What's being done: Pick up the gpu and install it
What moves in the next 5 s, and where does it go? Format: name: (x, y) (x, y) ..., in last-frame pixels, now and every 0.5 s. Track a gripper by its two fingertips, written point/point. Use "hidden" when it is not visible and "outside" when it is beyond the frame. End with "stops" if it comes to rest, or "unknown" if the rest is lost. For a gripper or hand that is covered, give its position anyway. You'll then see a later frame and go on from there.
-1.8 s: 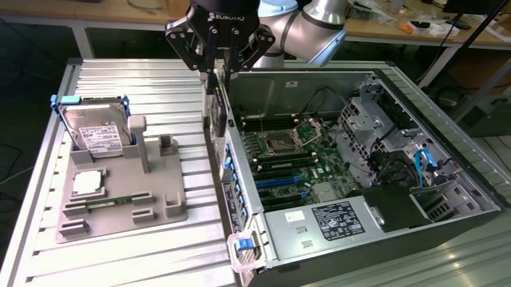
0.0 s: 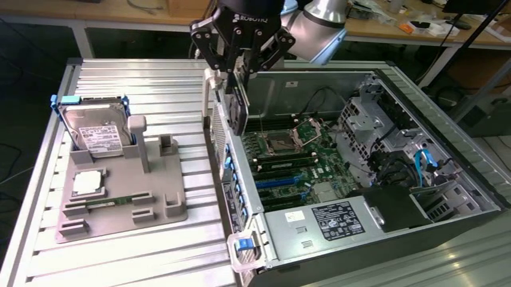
graphics card with fan: (236, 96) (241, 95) (246, 95) (249, 95) (254, 95) (258, 95) (263, 95) (269, 94) (277, 94) (284, 93) (290, 93)
gripper: (227, 88)/(216, 88) (232, 87)/(221, 88) (237, 87)/(226, 87) (238, 87)/(228, 87) (241, 87)/(230, 87) (246, 87)/(235, 87) (252, 86)/(242, 86) (260, 86)/(250, 86) (268, 86)/(258, 86) (276, 85)/(266, 85) (282, 85)/(272, 85)

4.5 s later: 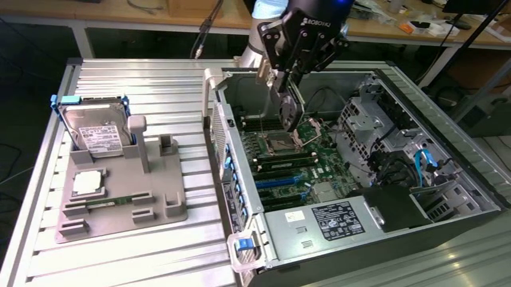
graphics card with fan: (284, 93) (290, 93) (292, 92) (292, 92) (295, 92) (299, 92) (301, 92) (304, 92) (306, 92) (310, 92) (313, 92)
gripper: (276, 85)/(266, 85) (282, 85)/(272, 85) (283, 85)/(274, 85) (284, 85)/(275, 85) (288, 85)/(278, 85) (290, 85)/(281, 85) (293, 85)/(284, 85) (296, 85)/(287, 85) (300, 84)/(290, 85) stops

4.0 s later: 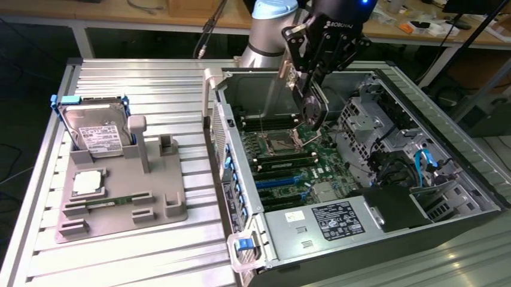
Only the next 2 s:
graphics card with fan: (306, 92) (310, 92) (313, 92) (317, 92) (321, 92)
gripper: (300, 84)/(290, 85) (301, 84)/(292, 85) (303, 84)/(293, 85) (308, 84)/(298, 85) (314, 84)/(305, 85)

